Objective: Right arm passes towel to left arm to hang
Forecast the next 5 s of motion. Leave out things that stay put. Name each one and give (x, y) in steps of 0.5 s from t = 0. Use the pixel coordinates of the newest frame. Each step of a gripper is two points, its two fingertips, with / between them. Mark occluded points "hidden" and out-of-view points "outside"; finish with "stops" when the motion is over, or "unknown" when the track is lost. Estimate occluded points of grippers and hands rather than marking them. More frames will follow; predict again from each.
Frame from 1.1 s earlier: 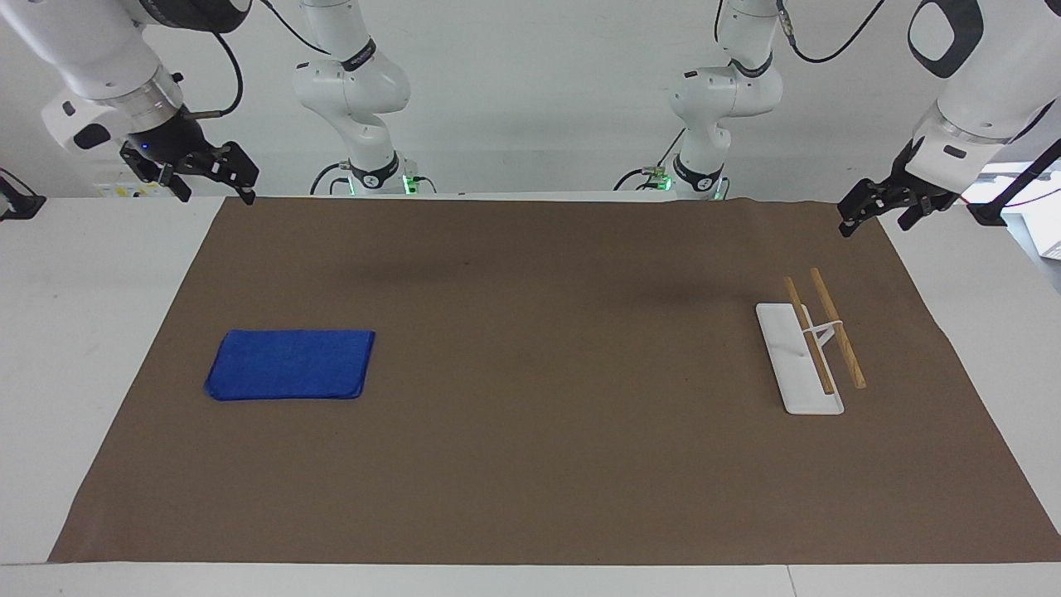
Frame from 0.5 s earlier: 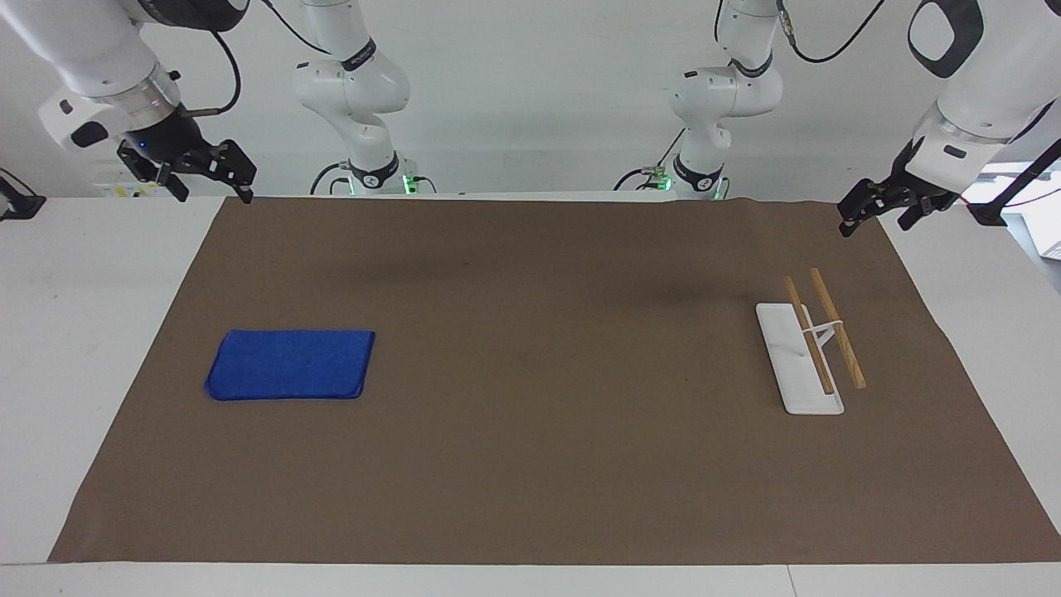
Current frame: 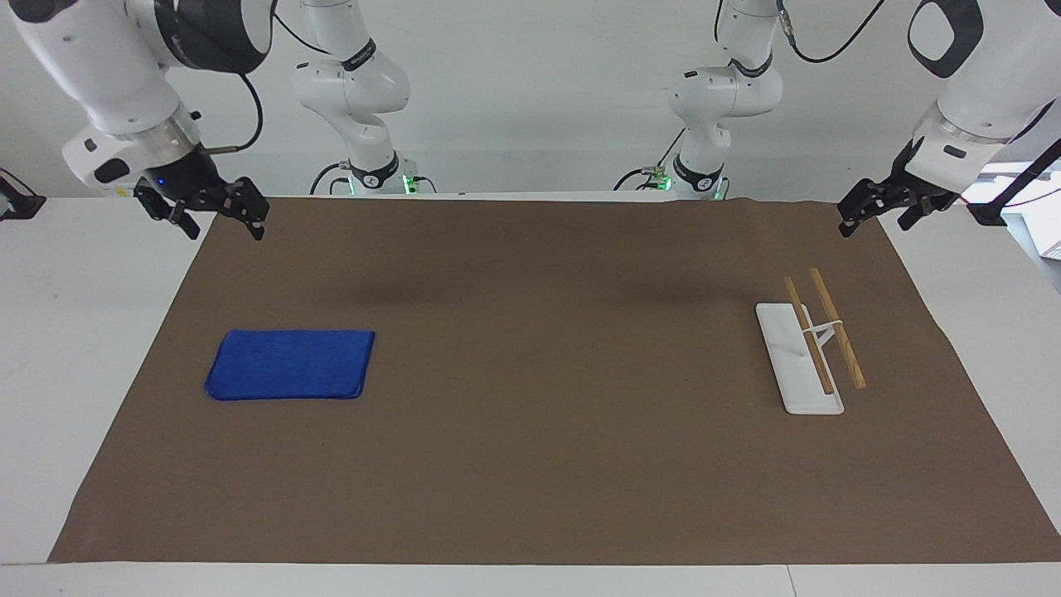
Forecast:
blue towel: (292, 365) (292, 365) (292, 365) (291, 364) (290, 363) (295, 359) (329, 353) (441, 324) (539, 297) (598, 280) (607, 276)
robot's left gripper: (848, 232)/(903, 225) (848, 232)/(903, 225) (848, 232)/(903, 225) (848, 232)/(903, 225) (848, 232)/(902, 225) (847, 232)/(902, 225) (850, 232)/(905, 225) (799, 249)/(844, 230) (727, 276)/(756, 248) (688, 284)/(707, 250) (653, 292)/(669, 257)
robot's right gripper: (198, 233)/(257, 234) (259, 330)/(308, 330) (265, 347)/(308, 344) (270, 353)/(308, 351) (279, 353)/(304, 351) (290, 350)/(295, 350) (316, 331)/(321, 330) (437, 304)/(440, 304) (537, 276)/(539, 277) (599, 259)/(601, 261) (603, 256)/(605, 259)

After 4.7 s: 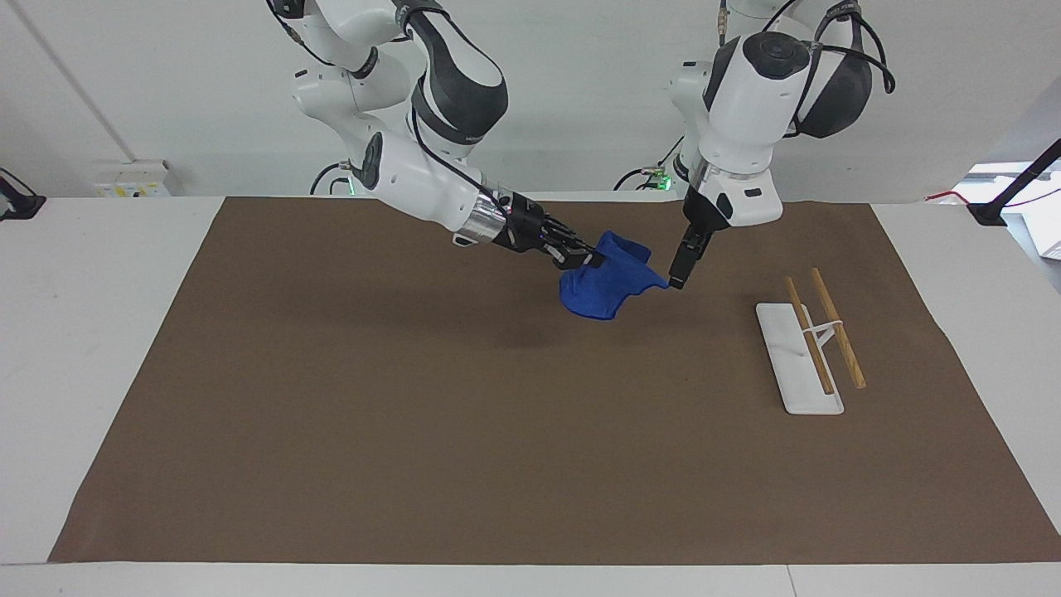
blue towel: (608, 277) (607, 275) (607, 274) (607, 274) (607, 274) (614, 277) (705, 313) (793, 327) (831, 329) (825, 338) (817, 343)
robot's left gripper: (677, 285)/(695, 251) (654, 300)/(670, 267) (653, 307)/(670, 275) (645, 309)/(659, 286) (646, 299)/(649, 295) (664, 279)/(665, 278) (743, 286)/(744, 285) (842, 296)/(843, 295) (924, 312)/(925, 311) (901, 328)/(905, 323) (910, 317)/(932, 289)
robot's right gripper: (599, 259)/(601, 262) (603, 256)/(605, 259) (603, 256)/(605, 259) (603, 256)/(605, 259) (603, 256)/(605, 259) (600, 252)/(607, 262) (517, 275)/(557, 285) (332, 267)/(390, 272) (191, 185)/(258, 193) (212, 187)/(278, 193) (205, 183)/(270, 190)

